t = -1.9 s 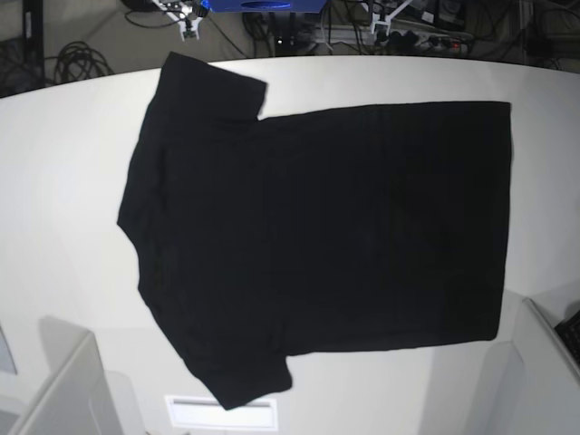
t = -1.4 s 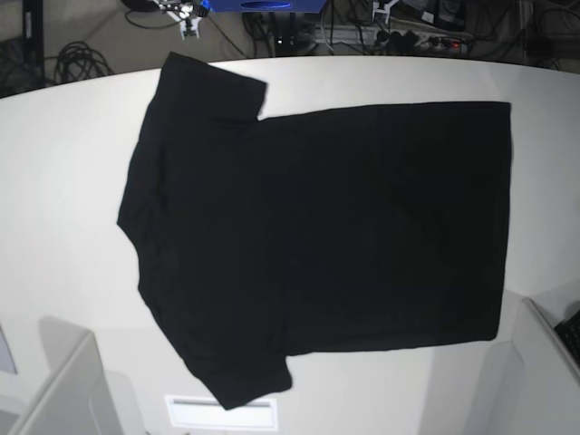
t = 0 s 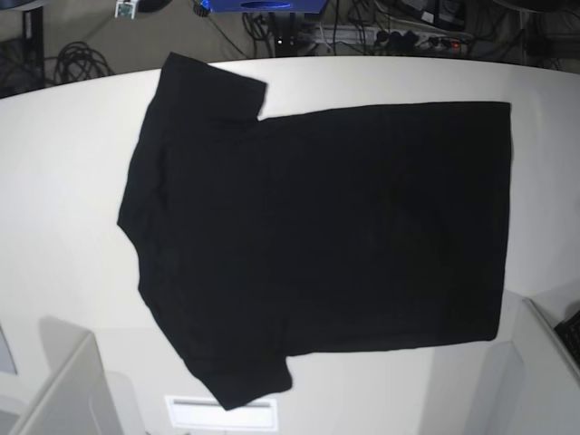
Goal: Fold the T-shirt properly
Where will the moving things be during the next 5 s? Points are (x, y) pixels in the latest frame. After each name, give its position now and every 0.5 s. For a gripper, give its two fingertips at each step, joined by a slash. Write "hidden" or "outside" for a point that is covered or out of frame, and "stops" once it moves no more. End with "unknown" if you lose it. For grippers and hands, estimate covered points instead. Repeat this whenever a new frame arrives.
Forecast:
robot's left gripper: outside (443, 24)/(442, 24) (445, 60)/(445, 60) (513, 79)/(500, 81) (538, 76)/(526, 79) (543, 84)/(532, 90) (538, 92)/(528, 97) (531, 99)/(521, 105) (515, 100)/(511, 102) (526, 99)/(511, 107) (518, 113)/(492, 128)
robot's right gripper: (137, 0)/(137, 0) (85, 36)/(84, 36) (82, 101)/(81, 100) (155, 129)/(117, 119) (156, 140)/(130, 125) (177, 123)/(152, 110) (169, 109)/(168, 109) stops

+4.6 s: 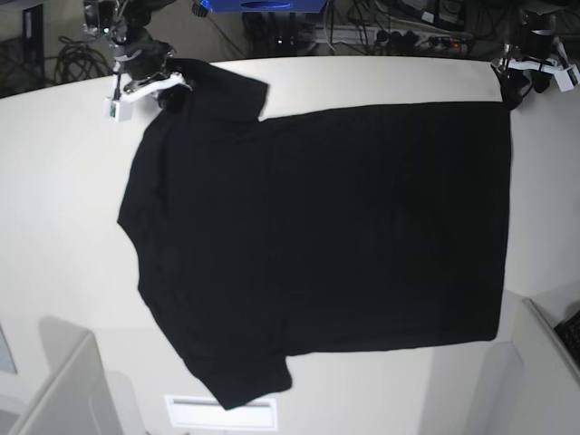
black T-shirt: (306, 228) (308, 227) (310, 226) (311, 223) (313, 209) (313, 212) (315, 223) (317, 236) (318, 247) (319, 251) (319, 254)
robot's left gripper: (535, 96)/(511, 110) (517, 117)/(492, 133) (501, 123)/(500, 123) (506, 109)/(505, 110) (510, 96)/(510, 96) (520, 126)/(520, 126) (524, 149)/(523, 150) (528, 168)/(527, 168) (531, 167)/(531, 167) (529, 183)/(528, 184) (532, 192)/(532, 192)
robot's right gripper: (172, 111)/(172, 110) (172, 111)/(172, 110) (172, 111)/(172, 110) (173, 104)/(172, 104) (174, 90)/(174, 90) (180, 131)/(179, 131) (187, 177)/(186, 177) (180, 205)/(180, 205) (175, 230)/(175, 230) (176, 228)/(175, 228) (174, 243)/(174, 243)

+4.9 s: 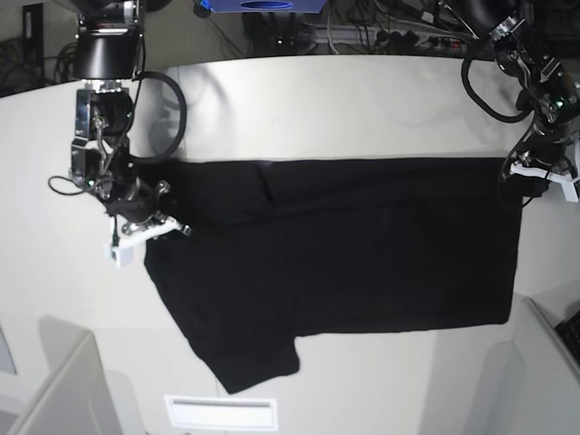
robot's left gripper: (536, 193)/(535, 194) (532, 199)/(531, 199) (525, 206)/(524, 207) (524, 213)/(523, 213) (533, 215)/(518, 224) (550, 192)/(520, 211) (566, 136)/(543, 158) (565, 134)/(542, 156) (560, 139)/(538, 161) (537, 154)/(522, 179) (523, 175)/(510, 195)
robot's right gripper: (175, 241)/(174, 241) (175, 246)/(175, 246) (190, 247)/(190, 247) (189, 251)/(188, 251) (188, 254)/(187, 254) (146, 268)/(135, 259) (109, 199)/(96, 176) (144, 184)/(133, 161) (147, 195)/(137, 172) (140, 195)/(132, 176) (140, 196)/(131, 176)

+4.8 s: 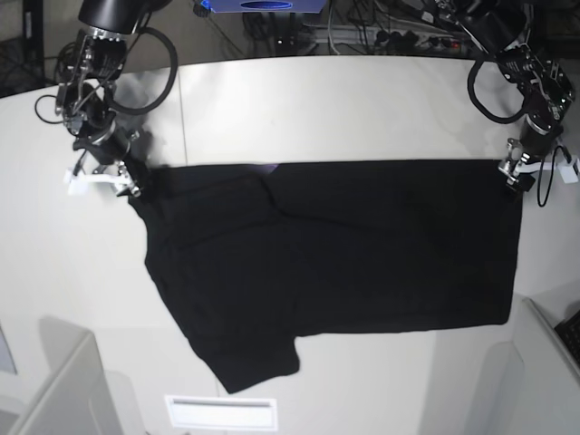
black T-shirt: (319, 256) (319, 256) (319, 229) (319, 203) (318, 187) (315, 179) (322, 172) (335, 169) stops
robot's left gripper: (526, 174)/(509, 199) (513, 180)/(512, 181) (525, 159)/(524, 160) (526, 130)/(525, 131) (523, 102)/(521, 103) (521, 103)/(520, 104) (547, 98)/(534, 109) (568, 93)/(545, 115) outside/(567, 131) stops
robot's right gripper: (140, 196)/(131, 176) (134, 183)/(133, 180) (119, 160)/(118, 159) (113, 141)/(113, 139) (113, 118)/(113, 116) (106, 109)/(106, 107) (107, 112)/(97, 93) (101, 141)/(89, 121) (147, 224)/(129, 208) (205, 276)/(177, 264) (198, 290)/(171, 279)

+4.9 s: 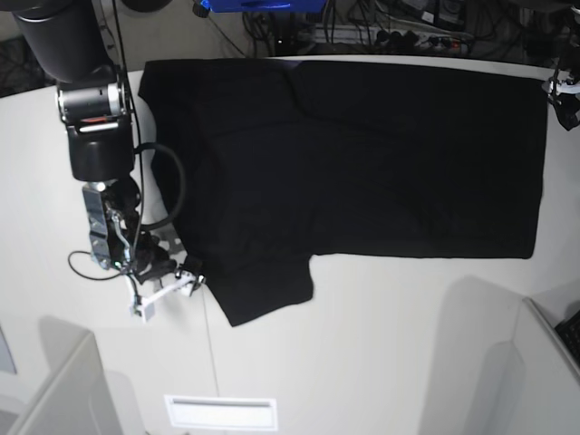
robot's left gripper: outside/(567, 129) outside/(567, 129) outside/(567, 125) outside/(573, 167) (578, 217)/(552, 234) (564, 258)/(533, 272) (548, 250)/(517, 262) (544, 247)/(514, 259) (542, 263)/(510, 272) (538, 257)/(507, 267) (515, 262)/(514, 262)
robot's right gripper: (195, 288)/(168, 276) (237, 285)/(209, 281) (221, 280)/(219, 280) (232, 293)/(231, 293) (237, 292)/(235, 292) (220, 289)/(219, 289) (214, 283)/(213, 282) stops

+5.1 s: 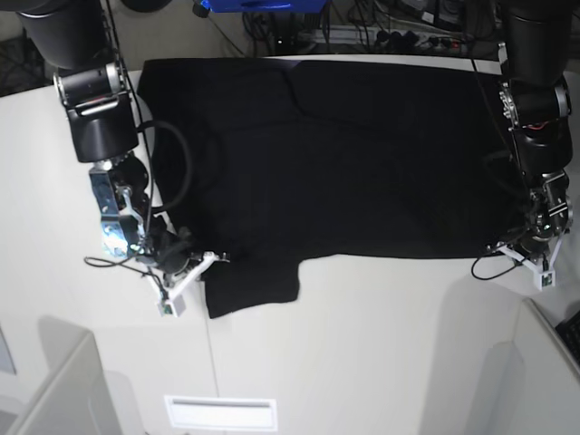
black T-shirt: (333, 168) (331, 165) (333, 165) (330, 158) (331, 147) (331, 135) (332, 126) stops
robot's left gripper: (515, 262)/(514, 262) (513, 258)/(512, 258) (530, 275)/(529, 275) (541, 256)/(540, 256) (548, 238)/(547, 239) (550, 215)/(549, 216) (549, 197)/(547, 197) (546, 181)/(545, 181) (538, 165)/(536, 165) (537, 160)/(536, 160) (550, 158)/(518, 157)
robot's right gripper: (209, 282)/(207, 282) (191, 275)/(190, 275) (180, 277)/(179, 277) (168, 251)/(167, 251) (158, 229)/(157, 229) (166, 199)/(165, 199) (157, 168)/(156, 168) (172, 137)/(171, 137) (172, 127)/(171, 127) (170, 128)/(168, 128) (155, 136)/(137, 132)

